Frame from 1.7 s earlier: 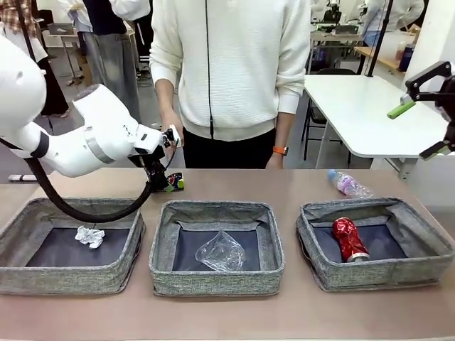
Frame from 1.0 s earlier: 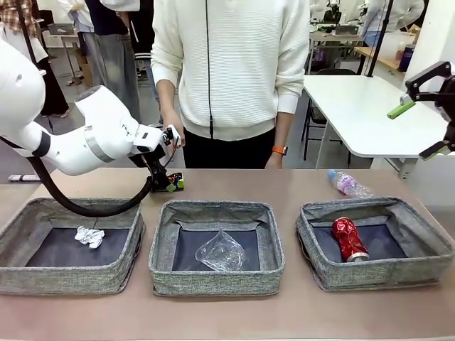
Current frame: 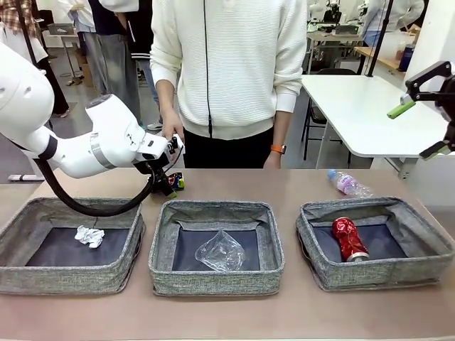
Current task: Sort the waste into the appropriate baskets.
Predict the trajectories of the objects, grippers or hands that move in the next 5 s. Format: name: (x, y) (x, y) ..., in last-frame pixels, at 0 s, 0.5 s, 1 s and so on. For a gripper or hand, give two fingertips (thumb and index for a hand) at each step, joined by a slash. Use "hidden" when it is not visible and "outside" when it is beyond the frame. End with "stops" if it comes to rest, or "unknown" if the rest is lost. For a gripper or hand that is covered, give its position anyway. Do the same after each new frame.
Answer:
crushed black soda can: (166, 183) (157, 166) (148, 150) (141, 138) (142, 140) (147, 87) (153, 14) (195, 15) (222, 40) (223, 63) (225, 64)
hand on the left: (183, 145)/(174, 155) (181, 152)/(173, 160) (180, 160)/(173, 165) (177, 166)/(170, 171) (168, 170)/(162, 178) (167, 171)/(161, 180) (167, 170)/(162, 180) (170, 170)/(164, 180) (178, 170)/(173, 180) (196, 170)/(190, 180) (190, 171)/(185, 180)
hand on the right: (263, 168)/(269, 178) (260, 168)/(265, 178) (256, 168)/(262, 178) (253, 168)/(258, 178) (247, 168)/(253, 178) (247, 168)/(253, 178) (247, 167)/(252, 177) (249, 169)/(255, 179) (259, 170)/(265, 180) (274, 170)/(279, 180) (272, 171)/(276, 181)
robot's left gripper: (171, 193)/(169, 188) (169, 188)/(168, 186) (163, 186)/(160, 180) (142, 140)/(138, 137) (146, 147)/(141, 144) (166, 107)/(156, 103) (159, 33)/(144, 24) (212, 34)/(193, 27) (238, 55)/(217, 49) (239, 81)/(219, 74) (239, 82)/(220, 76)

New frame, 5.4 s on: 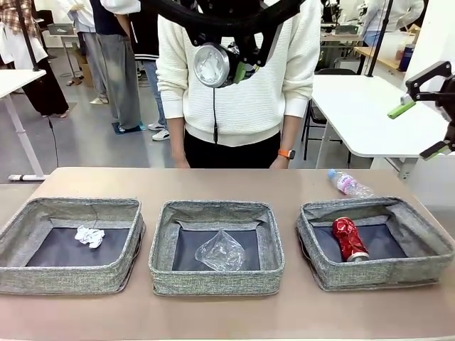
crushed black soda can: (225, 64) (225, 64) (225, 64) (238, 77) (264, 109) (341, 219) (368, 245) (361, 217) (359, 211) (357, 248) (349, 250)
hand on the right: (269, 170)/(274, 180) (264, 165)/(271, 169) (310, 161)/(333, 171) (310, 161)/(337, 174) (309, 161)/(339, 175) outside outside (310, 157)/(339, 170) (309, 156)/(338, 170) (307, 154)/(336, 168) (290, 147)/(306, 158)
robot's left gripper: (239, 82)/(220, 76) (239, 82)/(220, 76) (239, 82)/(220, 76) (239, 82)/(220, 76) (284, 118)/(261, 113) (402, 253)/(376, 249) (382, 245)/(362, 242) (362, 214)/(345, 213) (374, 210)/(351, 210) (380, 207)/(347, 208) (389, 199)/(344, 202)
robot's right gripper: (422, 157)/(391, 118) (422, 157)/(391, 118) (422, 157)/(391, 118) (422, 157)/(391, 118) outside/(436, 119) outside outside outside stops

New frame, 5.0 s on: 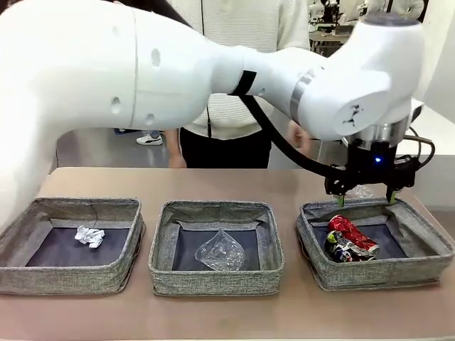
hand on the left: (186, 168)/(180, 178) (173, 169)/(167, 178) (167, 168)/(161, 177) (167, 170)/(161, 179) (170, 170)/(165, 179) (182, 169)/(176, 178) (186, 169)/(180, 178) stops
hand on the right: (290, 147)/(306, 158) (257, 166)/(263, 175) (251, 167)/(257, 177) (249, 170)/(255, 179) (251, 170)/(258, 180) (259, 170)/(265, 180) (267, 167)/(273, 178) (287, 155)/(296, 167) (304, 146)/(316, 158) (307, 145)/(324, 157) (310, 144)/(333, 155)
robot's left gripper: (389, 199)/(344, 202) (320, 170)/(277, 175) (186, 144)/(152, 167) (91, 142)/(64, 182) (0, 120)/outside (37, 139)/(21, 188) stops
robot's right gripper: outside outside outside/(442, 110) outside/(434, 88) outside/(435, 102) outside/(432, 102) outside/(433, 102) outside/(433, 102) outside/(433, 102) outside/(433, 102) (449, 151)/(419, 111)

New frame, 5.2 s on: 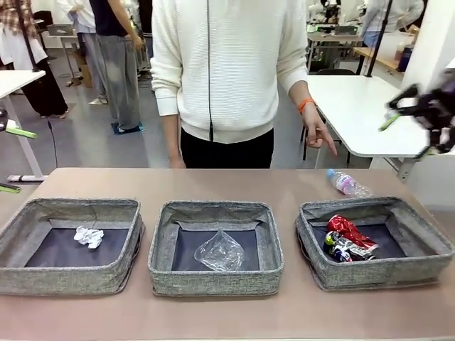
clear plastic bottle with blue cap: (350, 185) (350, 185) (350, 185) (350, 185) (346, 185) (343, 185) (342, 184) (350, 182) (364, 169) (378, 129) (335, 116)
hand on the left: (186, 170)/(181, 179) (186, 169)/(180, 178) (186, 169)/(181, 178) (186, 169)/(180, 178) (185, 169)/(180, 178) (185, 168)/(179, 178) (185, 168)/(179, 178) (185, 168)/(179, 178) (182, 169)/(176, 178) (173, 170)/(168, 179) (169, 170)/(164, 179)
hand on the right: (311, 144)/(336, 155) (311, 143)/(337, 154) (311, 143)/(337, 155) (310, 144)/(335, 156) (308, 144)/(333, 156) (306, 144)/(330, 156) (306, 145)/(330, 157) (306, 145)/(330, 157) (296, 149)/(318, 161) (257, 170)/(264, 178) (255, 169)/(261, 178)
robot's right gripper: (415, 161)/(381, 134) (394, 172)/(359, 161) (390, 180)/(358, 178) (376, 192)/(351, 189) (361, 196)/(336, 193) (354, 200)/(336, 197) (352, 199)/(338, 197) (349, 200)/(346, 199) (359, 183)/(359, 183) (361, 147)/(361, 147) (339, 160)/(339, 160)

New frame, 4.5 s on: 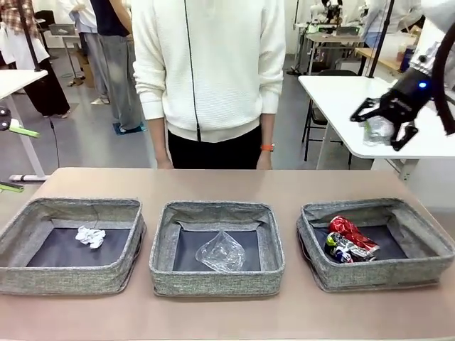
clear plastic bottle with blue cap: (378, 129) (335, 116) (292, 104) (260, 74) (240, 56) (238, 58) (238, 58) (238, 58) (238, 58) (237, 73) (232, 171)
hand on the left: (173, 170)/(168, 179) (169, 170)/(164, 179) (165, 170)/(159, 179) (173, 170)/(167, 179) (182, 170)/(176, 179) (185, 170)/(179, 179) stops
hand on the right: (257, 170)/(264, 178) (255, 169)/(261, 178) (253, 169)/(259, 178) (256, 169)/(262, 179) (261, 170)/(267, 180) (264, 170)/(270, 180) (256, 163)/(260, 172) (242, 150)/(243, 158) (224, 147)/(227, 167) (217, 148)/(227, 171) (218, 146)/(227, 169)
robot's right gripper: (361, 147)/(361, 147) (339, 160)/(339, 160) (285, 137)/(285, 137) (225, 106)/(225, 106) (226, 90)/(226, 90) (224, 92)/(224, 92) (224, 92)/(224, 92) (224, 92)/(224, 92) (224, 92)/(224, 92) (224, 96)/(224, 96) (224, 250)/(224, 250)

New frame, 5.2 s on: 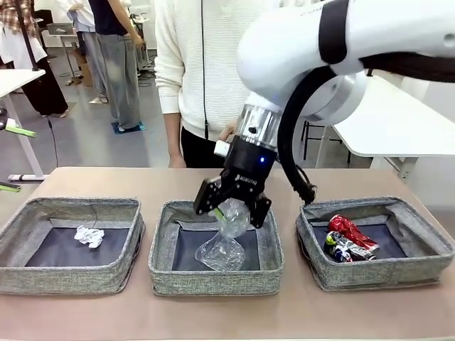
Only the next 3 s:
clear plastic bottle with blue cap: (230, 215) (227, 210) (203, 244) (200, 241) (201, 241) (206, 242) (207, 242)
crushed clear plastic cup: (221, 253) (221, 253) (234, 254) (238, 251) stops
hand on the left: (186, 169)/(181, 178) (186, 169)/(181, 178) (186, 169)/(181, 178) (182, 169)/(176, 178) (175, 170)/(169, 179) (167, 170)/(161, 179) (166, 170)/(160, 179)
hand on the right: (218, 145)/(227, 168) (218, 146)/(227, 169) (218, 146)/(227, 169) (219, 138)/(216, 154) (236, 148)/(233, 158) (257, 169)/(263, 178) (249, 169)/(255, 178)
robot's right gripper: (221, 242)/(221, 242) (236, 228)/(203, 220) (241, 217)/(202, 206) (242, 213)/(201, 198) (302, 134)/(288, 74) (402, 142)/(417, 84) (431, 165)/(429, 114)

